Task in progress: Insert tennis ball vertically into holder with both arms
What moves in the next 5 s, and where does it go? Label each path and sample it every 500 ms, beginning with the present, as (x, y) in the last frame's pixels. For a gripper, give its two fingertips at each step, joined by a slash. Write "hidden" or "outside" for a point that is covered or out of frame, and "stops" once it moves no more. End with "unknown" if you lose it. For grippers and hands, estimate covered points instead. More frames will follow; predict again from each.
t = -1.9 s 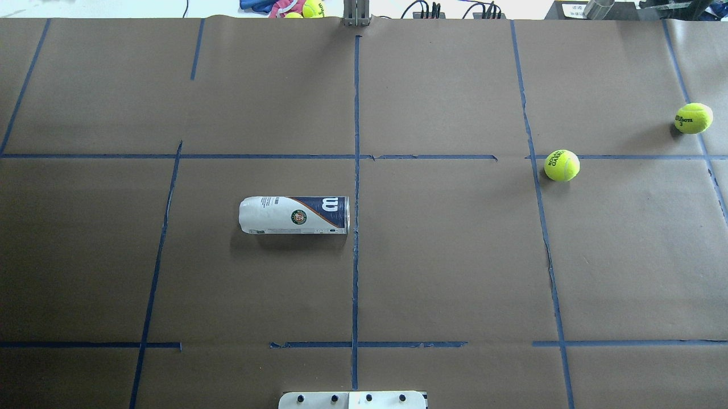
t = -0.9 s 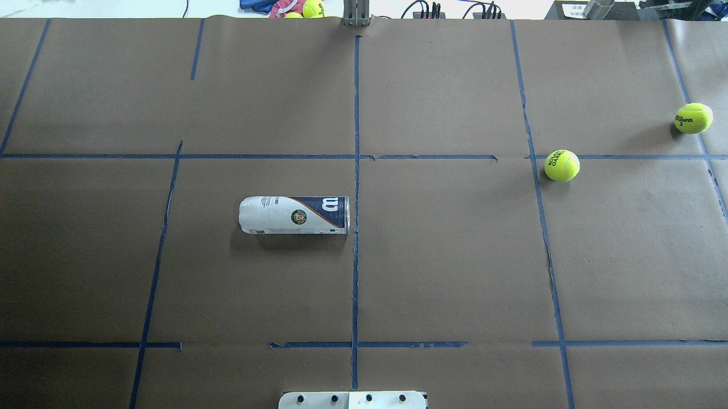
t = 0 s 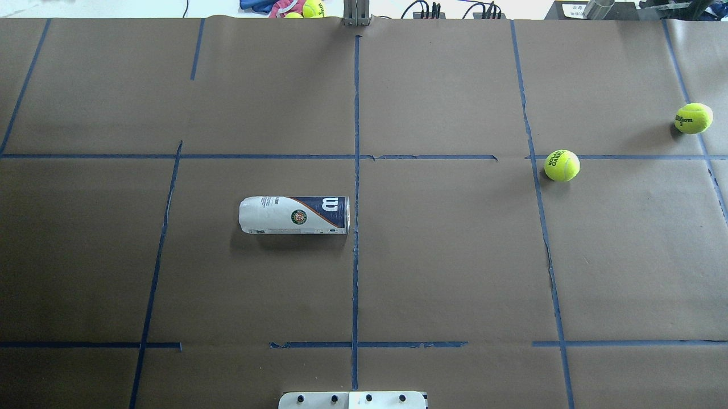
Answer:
robot's left gripper: outside outside/(19, 158) (143, 141)/(164, 175) (262, 168)/(280, 207) (321, 162)/(332, 204) (329, 187)/(333, 230) (330, 190)/(332, 232) (331, 194)/(332, 235) (328, 198)/(329, 238) (328, 201)/(329, 240) (329, 200)/(330, 230)

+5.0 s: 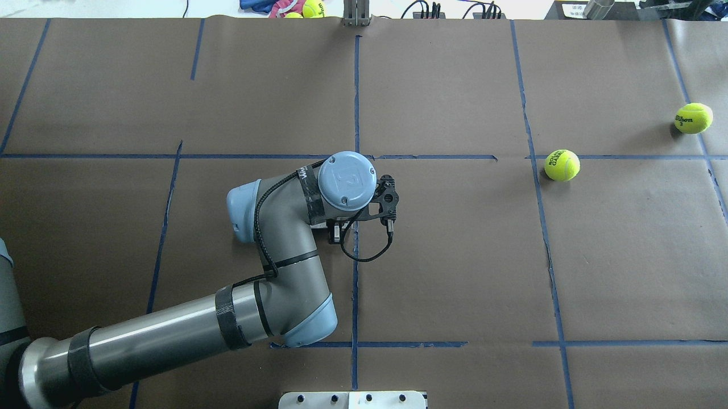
white and blue tennis ball can: (296, 212) (326, 190) (354, 158) (357, 169) (358, 181) (359, 197) (359, 203) stops
yellow tennis ball: (562, 166) (562, 166) (562, 166) (562, 166) (562, 166) (562, 166) (562, 166) (562, 166) (562, 166) (563, 165) (538, 150)
robot's left gripper: (331, 199)/(331, 229) (361, 164)/(368, 198) (369, 123)/(392, 154) (357, 137)/(384, 162) (355, 154)/(382, 178) (358, 167)/(384, 191) (357, 172)/(384, 195) (357, 173)/(384, 197) stops
robot's right gripper: outside outside outside (703, 146)/outside (644, 134)/(682, 132) (599, 141)/(639, 136) (571, 147)/(610, 141) (548, 164)/(586, 156) (544, 168)/(581, 159) (546, 170)/(576, 162) (526, 153)/(553, 147)

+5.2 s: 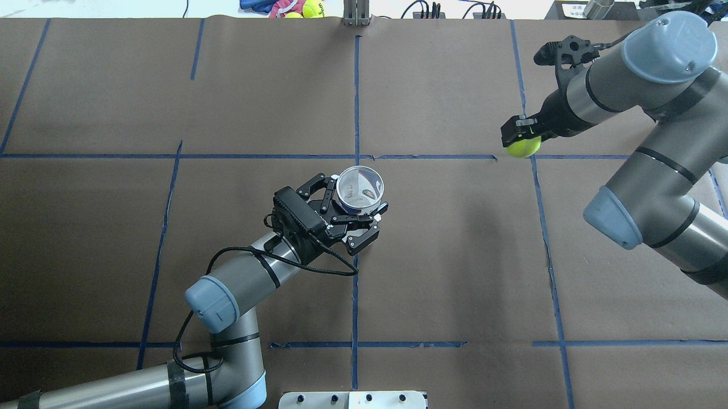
yellow tennis ball: (522, 141) (439, 129) (409, 147) (381, 166) (366, 188) (361, 211) (360, 219) stops
robot's right gripper: (501, 141)/(530, 139) (418, 125)/(450, 133) (362, 138)/(398, 147) (349, 163)/(385, 170) (348, 175)/(386, 182) (337, 182)/(386, 189) (378, 165)/(429, 173) (525, 119)/(572, 118) (633, 101)/(677, 92) (678, 106)/(718, 94) (684, 114)/(721, 101)

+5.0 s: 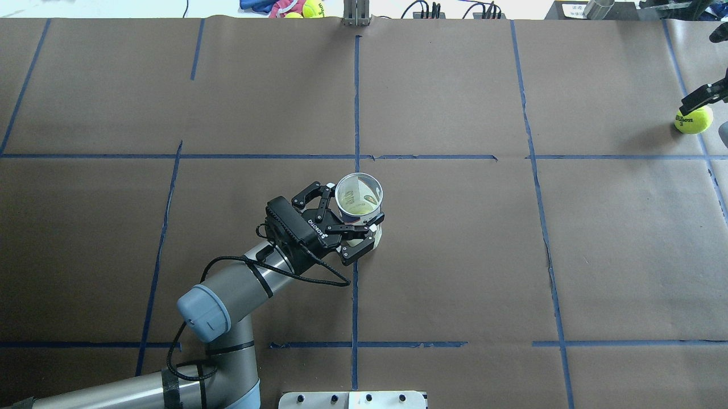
yellow tennis ball: (694, 118) (694, 118) (694, 118) (694, 117) (672, 91) (633, 76) (540, 86) (441, 115) (402, 147) (363, 180) (363, 207)
robot's right gripper: (684, 114)/(721, 101) (678, 122)/(716, 107) (676, 127)/(713, 111) (678, 124)/(707, 111) (660, 99)/(685, 87) (621, 73)/(647, 72) (513, 76)/(539, 90) (397, 110)/(427, 130) (344, 158)/(378, 175) (345, 171)/(378, 188) (342, 169)/(387, 191)

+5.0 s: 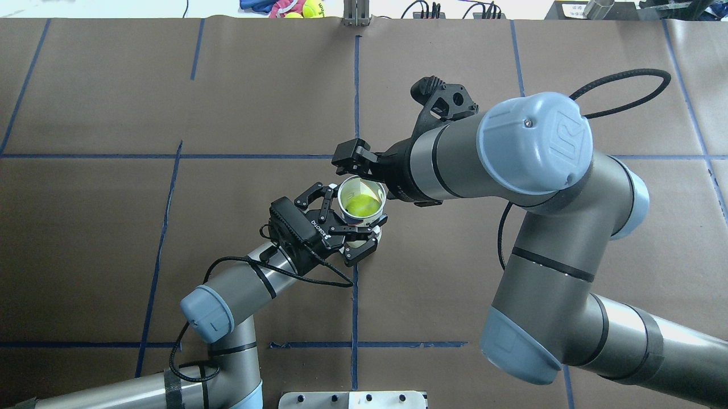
robot's left gripper: (352, 183)/(385, 214) (352, 183)/(385, 214) (357, 173)/(392, 206) (355, 131)/(396, 165) (324, 80)/(368, 105) (242, 59)/(283, 77) (122, 48)/(159, 57) outside/(32, 71) outside outside outside
robot's right gripper: (342, 169)/(387, 191) (349, 161)/(395, 184) (417, 117)/(461, 138) (488, 84)/(532, 102) (549, 92)/(594, 101) (613, 89)/(658, 91) (689, 90)/outside outside outside outside outside

